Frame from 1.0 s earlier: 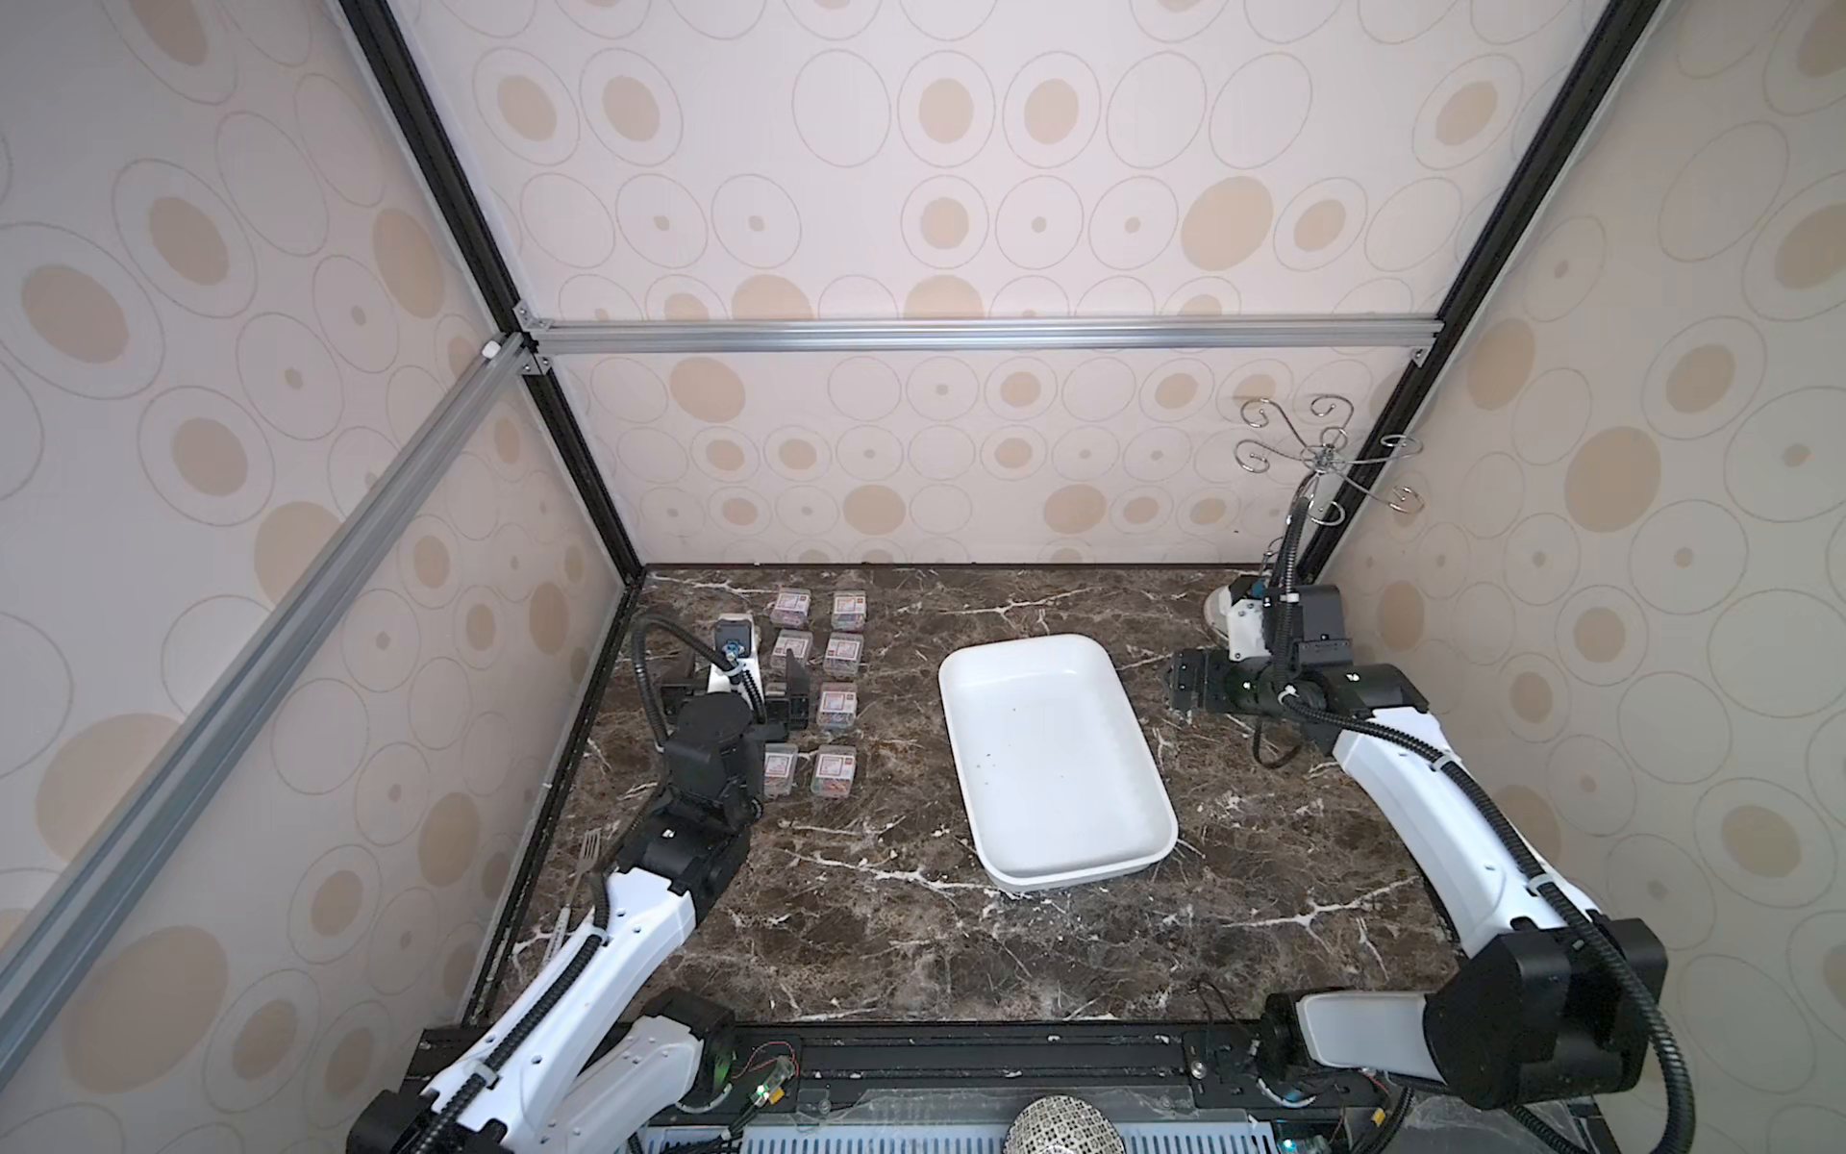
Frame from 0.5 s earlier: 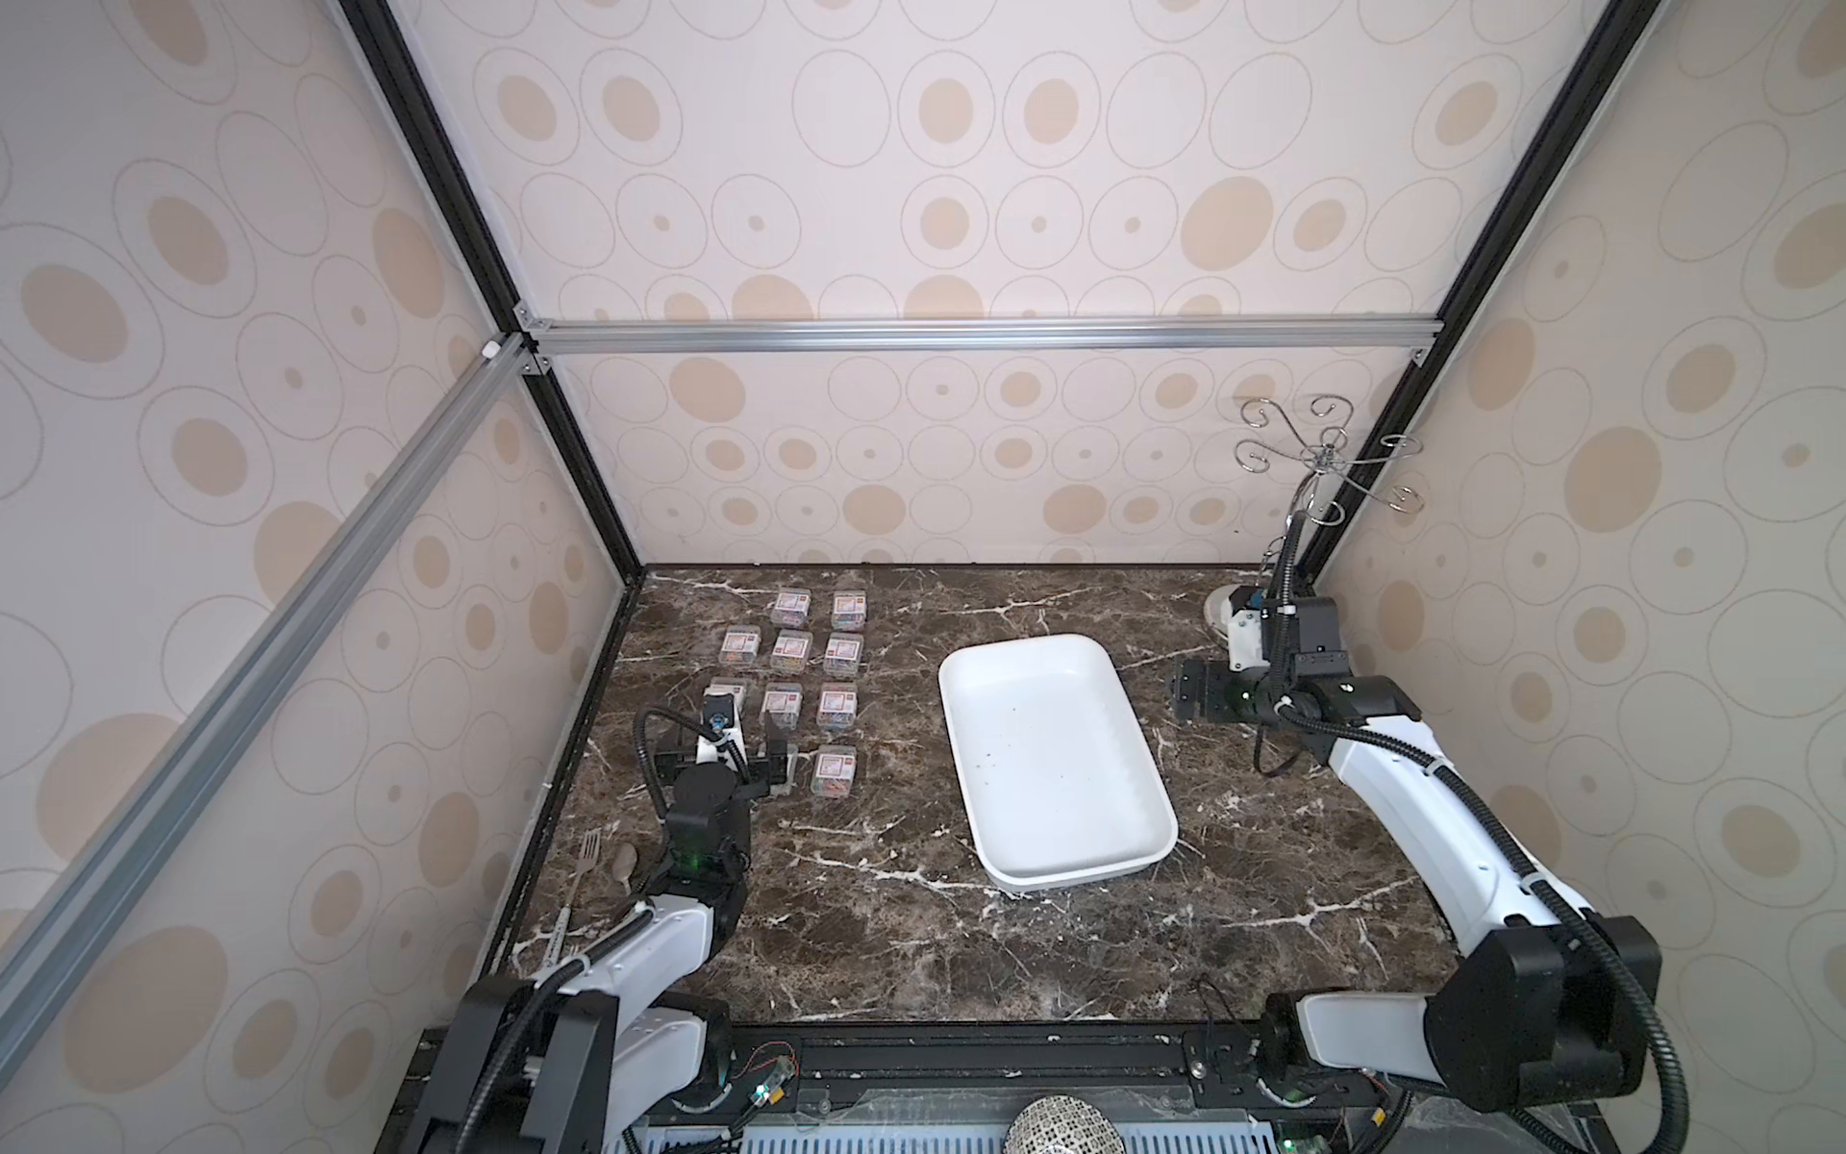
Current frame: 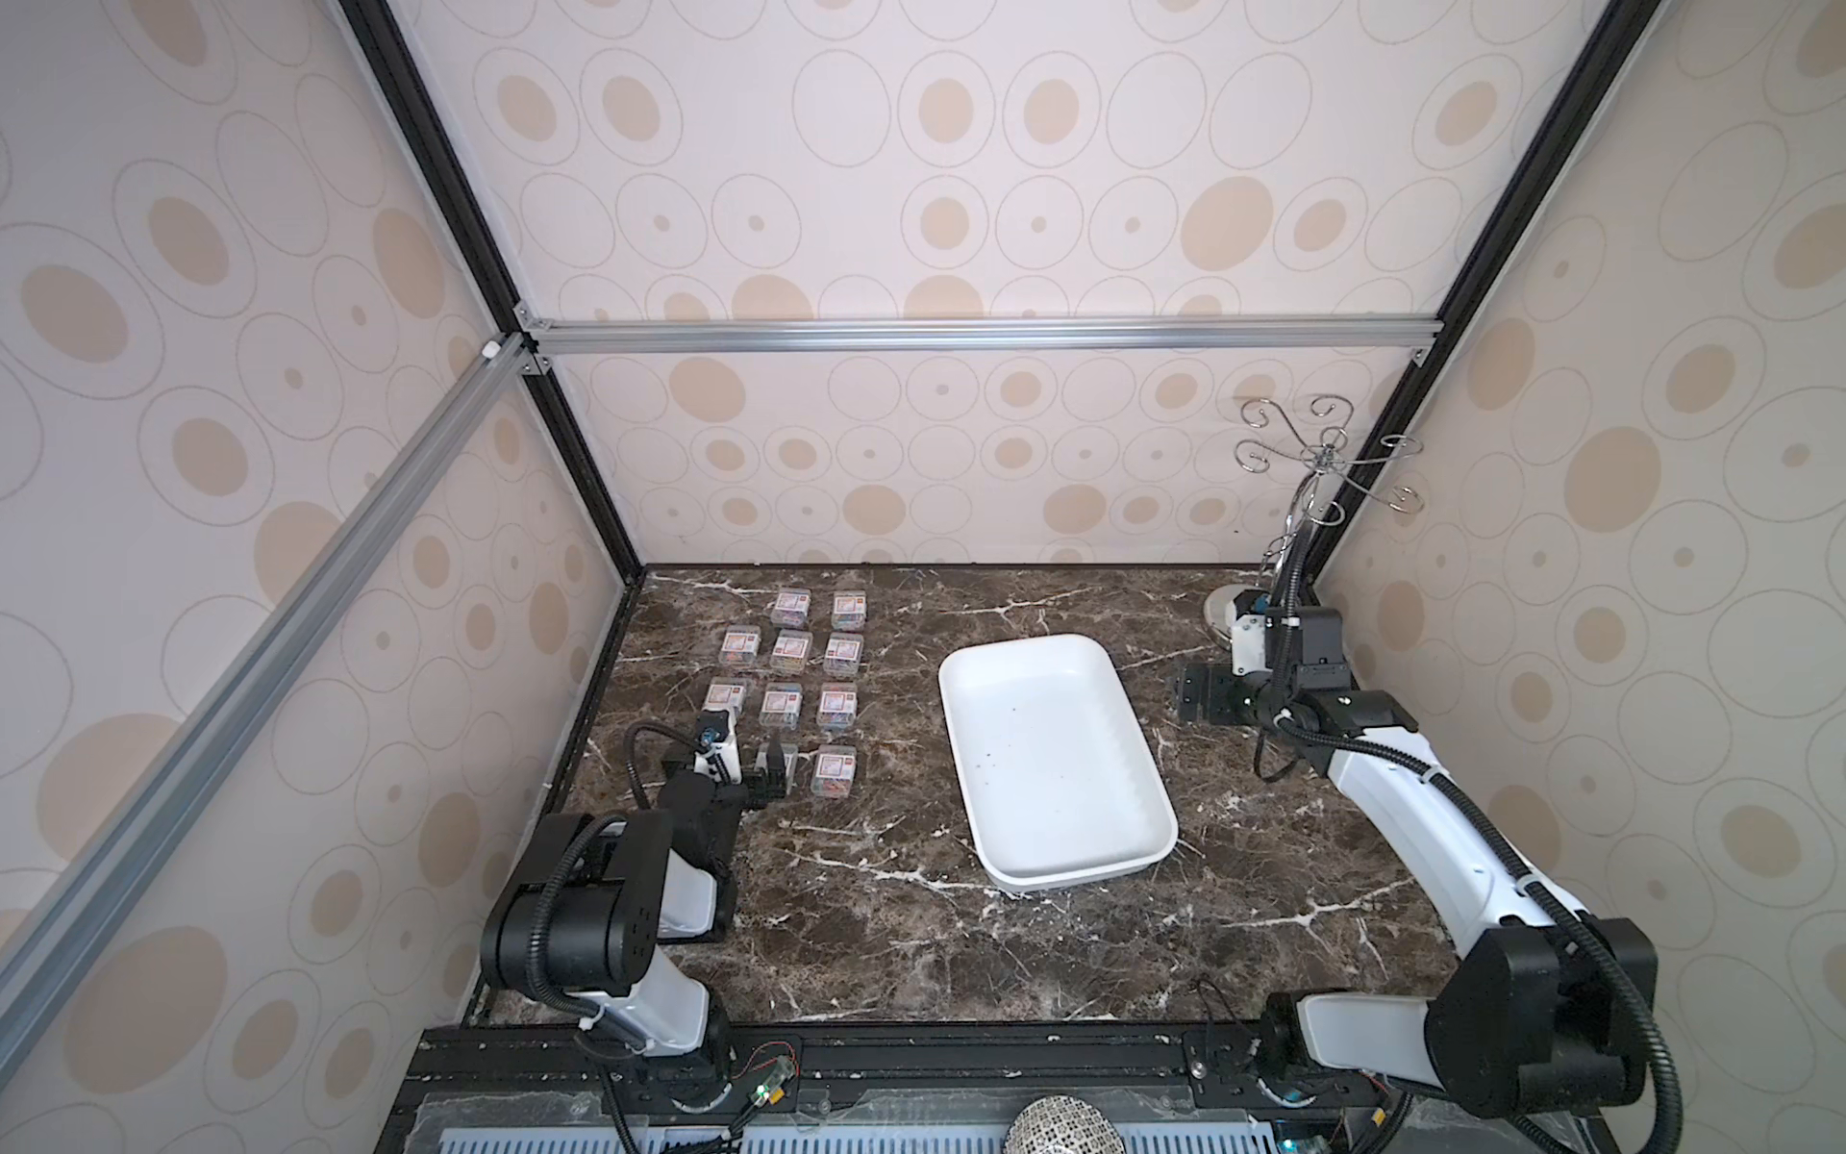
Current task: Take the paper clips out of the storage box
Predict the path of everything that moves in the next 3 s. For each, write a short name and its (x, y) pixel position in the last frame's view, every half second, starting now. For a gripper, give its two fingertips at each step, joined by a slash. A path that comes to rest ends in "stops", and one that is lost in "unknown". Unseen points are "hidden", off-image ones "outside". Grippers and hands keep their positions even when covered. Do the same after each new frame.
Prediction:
right gripper: (1183, 713)/(1186, 672) (1180, 743)/(1184, 704) (1164, 770)/(1176, 724) stops

